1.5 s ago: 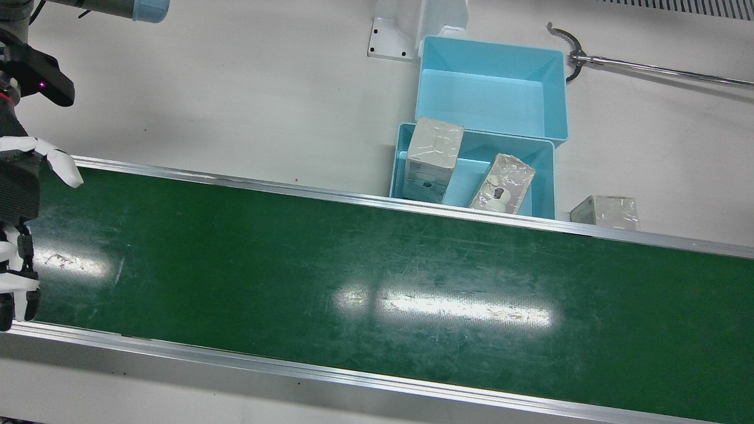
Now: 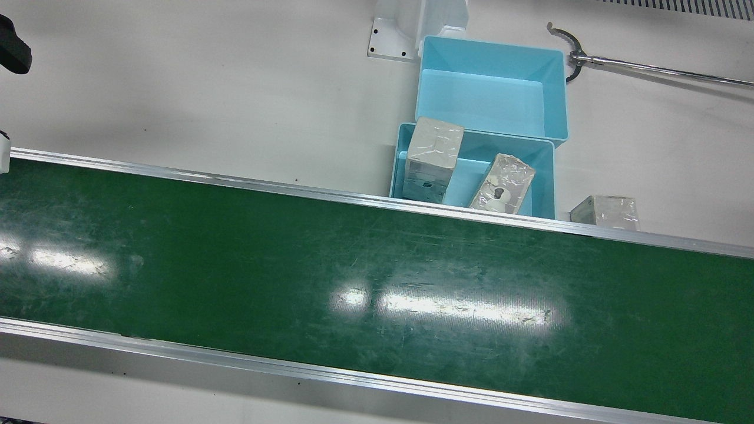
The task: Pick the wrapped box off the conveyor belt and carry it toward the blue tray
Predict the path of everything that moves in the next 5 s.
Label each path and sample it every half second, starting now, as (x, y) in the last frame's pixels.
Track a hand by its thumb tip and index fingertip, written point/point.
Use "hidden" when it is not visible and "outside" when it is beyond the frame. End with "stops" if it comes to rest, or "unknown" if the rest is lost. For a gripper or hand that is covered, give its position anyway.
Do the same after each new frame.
large white wrapped box: hidden hidden hidden hidden hidden hidden (746, 339) (738, 335) (729, 330) (717, 327) (700, 323)
small grey wrapped box: (606, 217) (606, 217) (606, 217) (606, 217) (608, 217) (613, 218) (626, 218) (653, 218) (681, 219) (700, 219) (713, 218)
metal reacher claw tool: (646, 67) (646, 67) (663, 95) (686, 130) (690, 163) (682, 195) (684, 215) (703, 215) (722, 215) (727, 219) (720, 225)
white and black robot hand: (5, 170)/(0, 241) (40, 160)/(0, 234) (64, 157)/(11, 224) (85, 156)/(25, 213) (87, 150)/(28, 212) (74, 140)/(22, 217) (90, 141)/(45, 228) (155, 160)/(117, 248) (220, 179)/(188, 269) (231, 196)/(198, 282) (199, 211)/(159, 290)

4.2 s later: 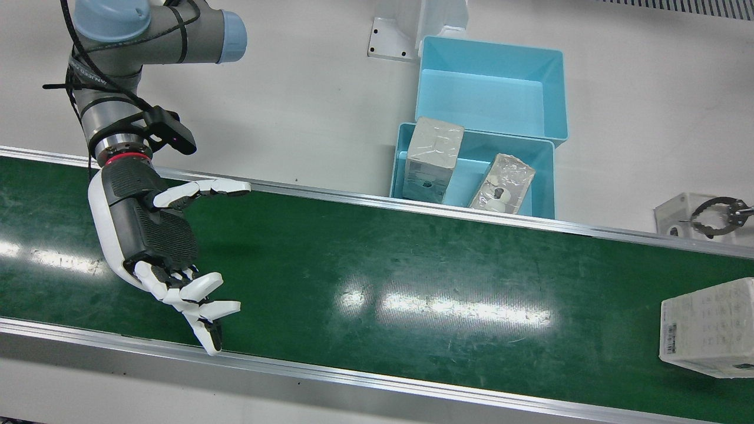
large white wrapped box: (726, 329) (709, 325) (693, 321) (663, 317) (634, 312) (609, 309) (584, 305) (562, 302) (543, 299) (524, 296) (488, 291)
small grey wrapped box: (693, 219) (706, 219) (718, 218) hidden hidden hidden hidden hidden hidden hidden hidden
metal reacher claw tool: (730, 216) (724, 222) (717, 228) hidden hidden hidden (653, 62) stops
white and black robot hand: (249, 187)/(220, 278) (217, 203)/(181, 285) (185, 218)/(141, 293) (189, 198)/(143, 289) (199, 183)/(153, 282) (205, 178)/(162, 276) (211, 173)/(171, 269) (215, 171)/(176, 266) (217, 171)/(178, 266) (220, 172)/(181, 265) (241, 181)/(211, 268)

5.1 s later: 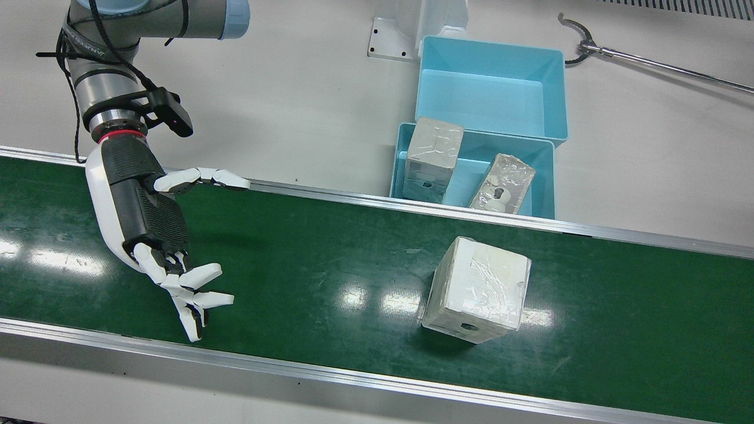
large white wrapped box: (477, 290) (454, 286) (431, 283) (407, 280) (381, 276) (358, 273) (334, 270) (303, 266) (276, 255) (267, 231) (258, 208)
white and black robot hand: (249, 184)/(220, 269) (253, 185)/(225, 274) (258, 185)/(230, 279) (262, 187)/(234, 284) (264, 193)/(237, 284) (271, 198)/(246, 288) (278, 203)/(254, 292) (282, 205)/(259, 294) (280, 198)/(254, 285) (273, 176)/(240, 261) (266, 155)/(225, 236)

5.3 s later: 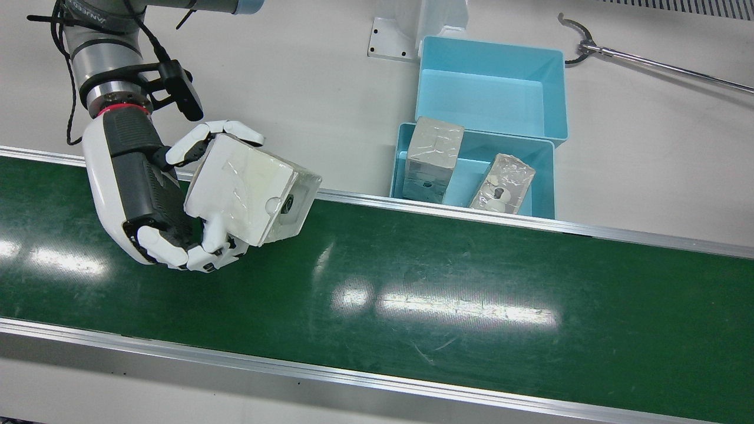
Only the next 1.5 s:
large white wrapped box: (252, 192) (371, 147) (469, 112) (476, 121)
white and black robot hand: (262, 140)/(216, 219) (378, 96)/(357, 172) (472, 62)/(473, 132) (468, 73)/(484, 127)

